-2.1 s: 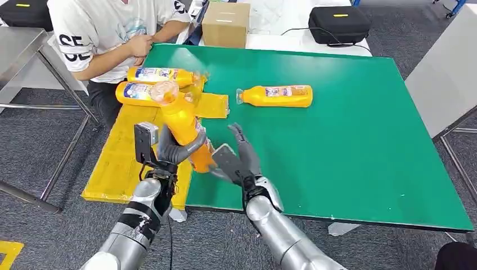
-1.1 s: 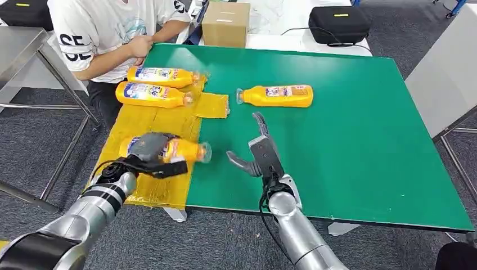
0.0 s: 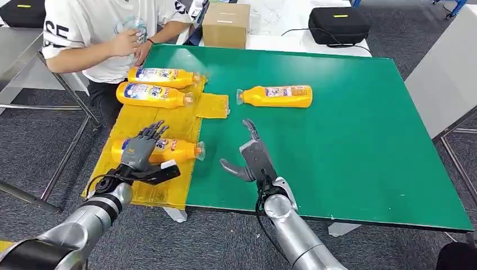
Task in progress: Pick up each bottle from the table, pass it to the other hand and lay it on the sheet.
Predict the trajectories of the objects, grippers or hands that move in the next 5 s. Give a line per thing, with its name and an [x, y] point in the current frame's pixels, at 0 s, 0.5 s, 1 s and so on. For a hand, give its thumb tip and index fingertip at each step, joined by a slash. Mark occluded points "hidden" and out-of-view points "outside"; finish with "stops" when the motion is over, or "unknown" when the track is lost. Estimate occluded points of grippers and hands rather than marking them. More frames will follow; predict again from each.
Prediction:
orange detergent bottle: [157, 151] [155, 158] [155, 155] [147, 139] [139, 123] stops
orange detergent bottle: [276, 96] [276, 96] [276, 96] [276, 96] [276, 96] [277, 99] [281, 115] [278, 166] [277, 177] stops
left robot hand: [165, 160]/[168, 126] [173, 143]/[145, 103] [195, 146]/[169, 110] [198, 142]/[170, 109] [201, 138]/[171, 107] [207, 139]/[178, 106] [208, 138]/[177, 107] [210, 140]/[179, 109] [210, 142]/[179, 110] [208, 143]/[178, 112] [206, 146]/[177, 114]
right robot hand: [221, 160]/[245, 120] [227, 166]/[253, 127] [230, 166]/[257, 128] [230, 163]/[261, 125] [230, 159]/[264, 122] [229, 159]/[267, 123] [231, 160]/[269, 124] [231, 161]/[269, 126] [230, 163]/[269, 127] [244, 169]/[280, 136] [263, 177]/[294, 146]
human hand on the left: [138, 31]/[140, 38] [128, 116]/[121, 129] [130, 129]/[118, 147] [121, 110]/[117, 130] [113, 92]/[117, 112] [187, 85]/[198, 81] [237, 116]/[246, 111] [241, 154]/[243, 167] [191, 67]/[196, 74] [166, 36]/[172, 42] [151, 29]/[156, 35]

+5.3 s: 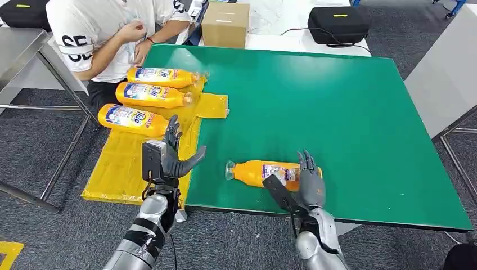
orange detergent bottle: [276, 175] [272, 162] [268, 159] [246, 142] [224, 128] [207, 125] [201, 124] [195, 123] [181, 127] [153, 140] [125, 153]
left robot hand: [205, 147]/[177, 116] [204, 148]/[177, 116] [201, 146]/[176, 115] [210, 146]/[185, 113] [219, 145]/[192, 113] [223, 144]/[191, 121] [217, 142]/[187, 119] [212, 140]/[184, 117] [197, 142]/[174, 120] [167, 152]/[157, 130] [136, 161]/[139, 139]
right robot hand: [274, 181]/[302, 152] [270, 172]/[289, 152] [266, 166]/[285, 149] [252, 159]/[267, 138] [238, 154]/[250, 129] [223, 152]/[236, 127] [221, 156]/[241, 126] [219, 161]/[245, 124] [222, 162]/[252, 124] [231, 160]/[262, 123] [240, 158]/[271, 122]

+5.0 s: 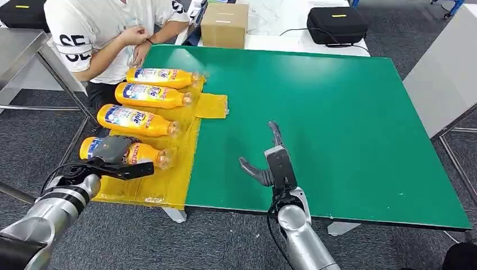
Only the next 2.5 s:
left robot hand: [136, 161]/[139, 139] [140, 160]/[144, 137] [143, 160]/[148, 134] [152, 157]/[155, 130] [180, 149]/[170, 117] [203, 142]/[183, 107]
right robot hand: [240, 158]/[271, 122] [240, 158]/[271, 122] [239, 158]/[271, 122] [238, 158]/[270, 122] [230, 159]/[265, 123] [224, 159]/[261, 123]
human hand on the left: [143, 28]/[148, 34] [144, 28]/[149, 34] [145, 28]/[150, 34] [149, 28]/[154, 34] [165, 26]/[172, 31] [177, 24]/[187, 28]

